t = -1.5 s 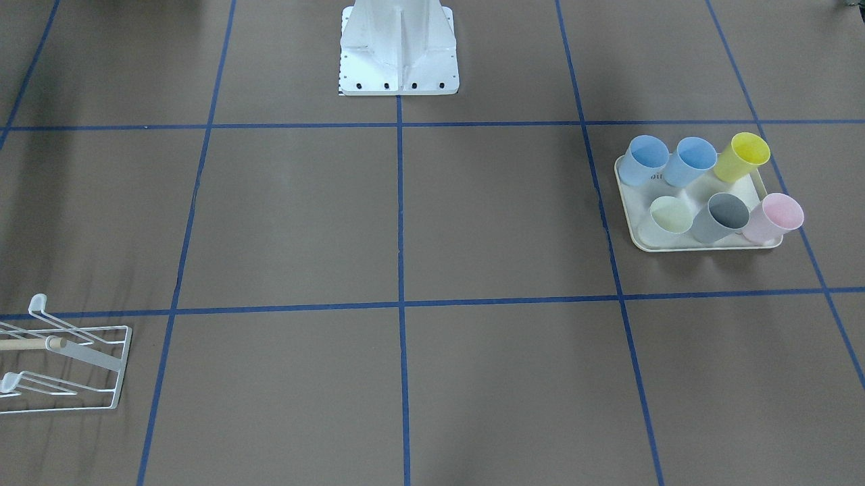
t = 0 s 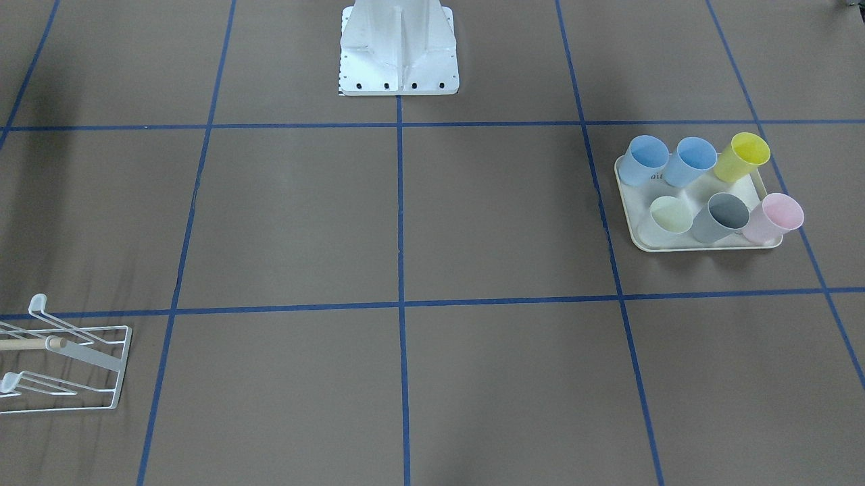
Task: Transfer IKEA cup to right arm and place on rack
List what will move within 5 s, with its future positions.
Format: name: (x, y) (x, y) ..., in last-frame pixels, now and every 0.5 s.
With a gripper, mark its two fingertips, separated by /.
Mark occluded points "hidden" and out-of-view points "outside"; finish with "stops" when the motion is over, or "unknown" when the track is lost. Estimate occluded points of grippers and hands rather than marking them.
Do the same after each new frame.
pink cup: (773, 217) (773, 217) (773, 217) (773, 217) (773, 217) (773, 217) (773, 218) (776, 221) (805, 232) (835, 243) (805, 235)
robot's left gripper: outside outside outside outside/(842, 200) (846, 216)/(801, 212) (820, 218)/(780, 213) (795, 218)/(794, 217) (806, 220)/(805, 219) outside outside outside
robot's right gripper: outside outside outside (35, 196)/outside (71, 202)/(7, 223) (76, 203)/(12, 223) (77, 203)/(14, 224) (79, 203)/(15, 227) (92, 209)/(27, 241) (119, 225)/(54, 262) (176, 244)/(112, 285)

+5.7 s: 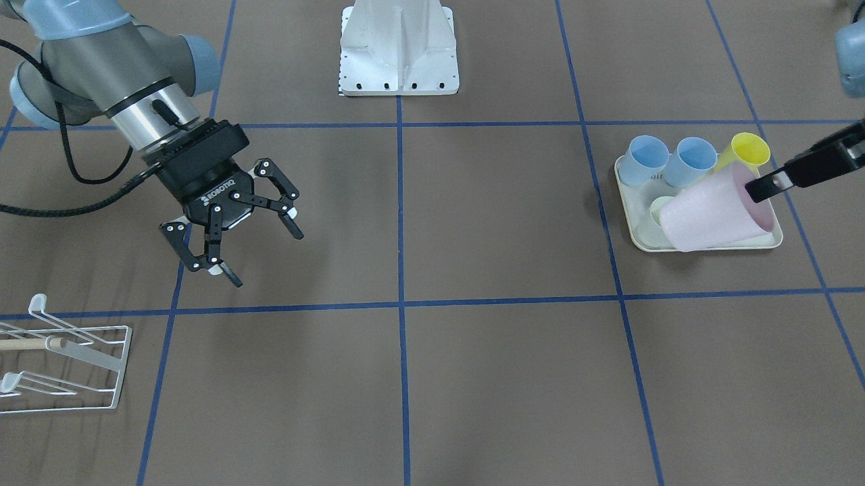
pink cup: (716, 211) (596, 180) (524, 165) (482, 160) (445, 155) (440, 151) (438, 149) (437, 147) (420, 163) (400, 182) (313, 210)
robot's left gripper: (753, 195)/(753, 196) (636, 171)/(635, 171) (536, 155)/(535, 155) (495, 151)/(494, 152) (478, 146)/(477, 147) (472, 143)/(471, 144) (469, 141)/(468, 141) (467, 141)/(466, 141) (488, 136)/(459, 142) (561, 184)/(518, 191) (659, 237)/(615, 238)
robot's right gripper: (294, 240)/(238, 283) (373, 200)/(331, 246) (418, 169)/(382, 212) (443, 149)/(405, 190) (442, 149)/(403, 188) (440, 152)/(404, 187) (439, 158)/(411, 185) (438, 160)/(411, 185) (432, 164)/(405, 189) (402, 191)/(373, 215) (317, 224)/(283, 243)

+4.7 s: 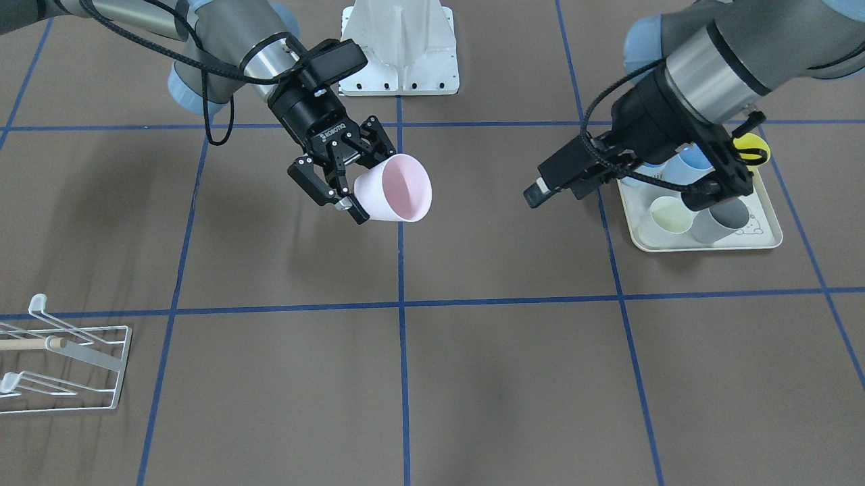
pink cup: (392, 189) (263, 223) (143, 254) hidden hidden hidden hidden hidden (0, 300) (2, 308) (3, 315)
robot's left gripper: (599, 211)/(557, 215) (684, 244)/(638, 243) (713, 247)/(665, 243) (741, 252)/(692, 245) stops
robot's right gripper: (375, 206)/(343, 228) (274, 234)/(241, 251) (121, 252)/(91, 268) outside outside outside outside outside outside outside outside

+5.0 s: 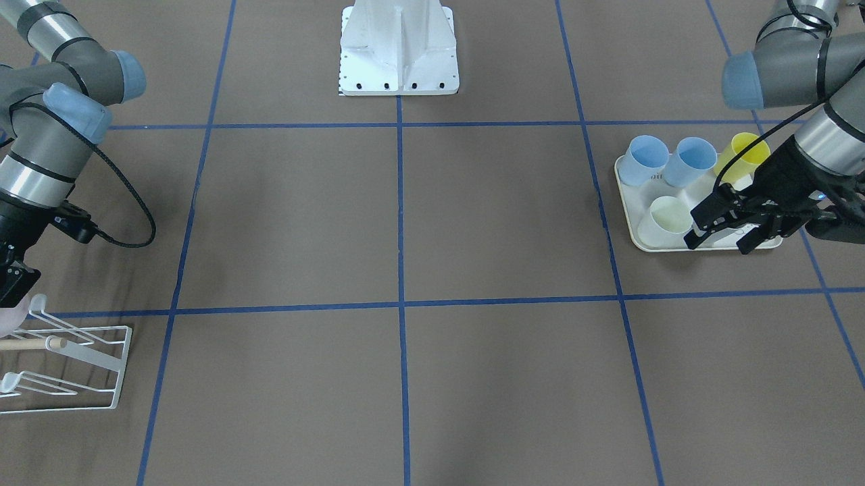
pink cup: (3, 315) (10, 315) (17, 315) stops
grey cup: (720, 217) (720, 217) (720, 217) (720, 217) (720, 217) (720, 217) (720, 217) (726, 217) (739, 217) (753, 217) (720, 220)
robot's left gripper: (737, 250)/(689, 245) (737, 250)/(689, 245) (738, 249)/(689, 244) (762, 235)/(713, 228) (815, 213)/(762, 208) (800, 211)/(751, 207) (770, 219)/(725, 216) (751, 221)/(735, 220) (747, 216)/(745, 216) (785, 216)/(784, 216) (760, 225)/(759, 225)
robot's right gripper: outside outside outside outside/(10, 307) (99, 267)/(57, 290) (186, 245)/(127, 271) (219, 231)/(163, 260) (222, 229)/(166, 258) (227, 228)/(171, 258) (244, 233)/(187, 263) (279, 237)/(222, 267)

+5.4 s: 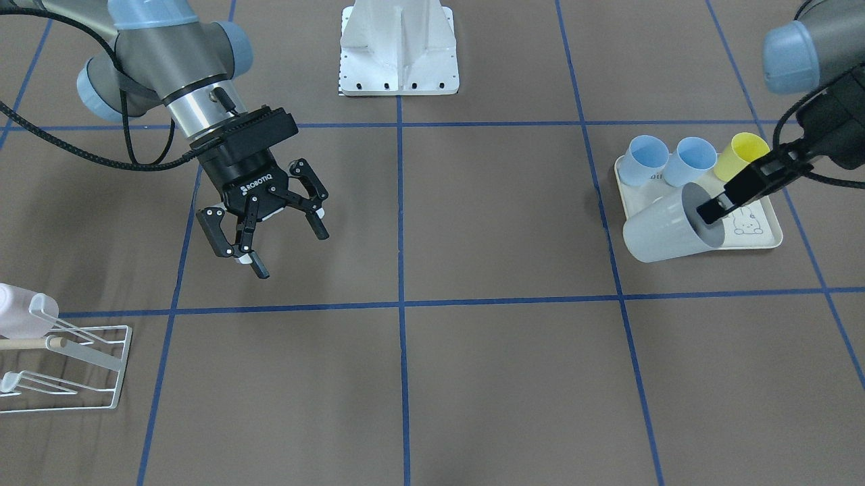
grey cup: (673, 224) (600, 211) (529, 186) (473, 166) (463, 164) (453, 162) (449, 161) (447, 160) (444, 161) (440, 164) (363, 208)
robot's left gripper: (705, 218)/(704, 219) (585, 195)/(584, 195) (514, 169)/(513, 169) (495, 163)/(493, 163) (485, 165)/(483, 165) (480, 164)/(478, 164) (478, 163)/(476, 163) (474, 162)/(473, 162) (473, 160)/(470, 160) (510, 159)/(469, 158) (567, 194)/(525, 192)
robot's right gripper: (320, 240)/(266, 275) (380, 219)/(331, 255) (436, 194)/(398, 229) (449, 179)/(416, 212) (451, 171)/(419, 203) (451, 175)/(423, 201) (450, 178)/(426, 200) (450, 177)/(426, 199) (448, 177)/(423, 199) (442, 183)/(417, 205) (416, 218)/(388, 239)

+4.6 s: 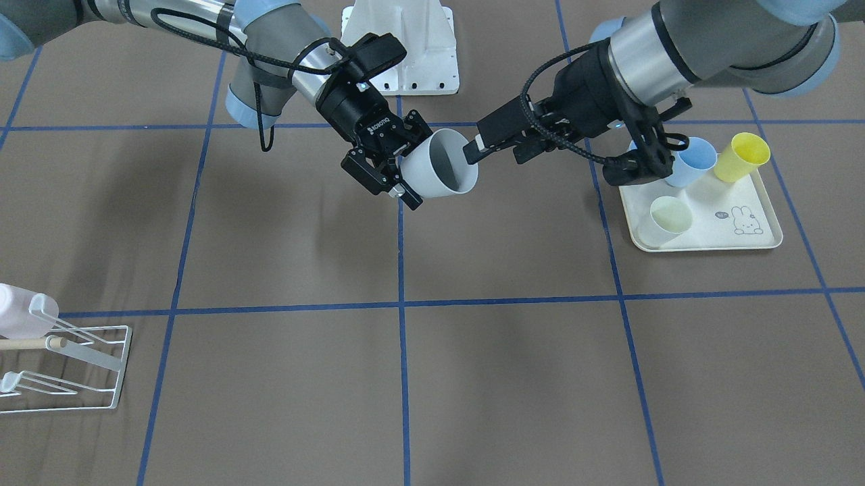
grey cup: (439, 165) (354, 213) (268, 261) (174, 298) (71, 325) (0, 343) hidden hidden hidden hidden hidden
robot's left gripper: (516, 160)/(473, 159) (575, 200)/(533, 198) (616, 226)/(575, 226) (619, 228)/(579, 228) stops
robot's right gripper: (441, 184)/(416, 206) (411, 223)/(383, 244) (313, 260)/(283, 285) (116, 303)/(83, 334) outside outside outside outside outside outside outside

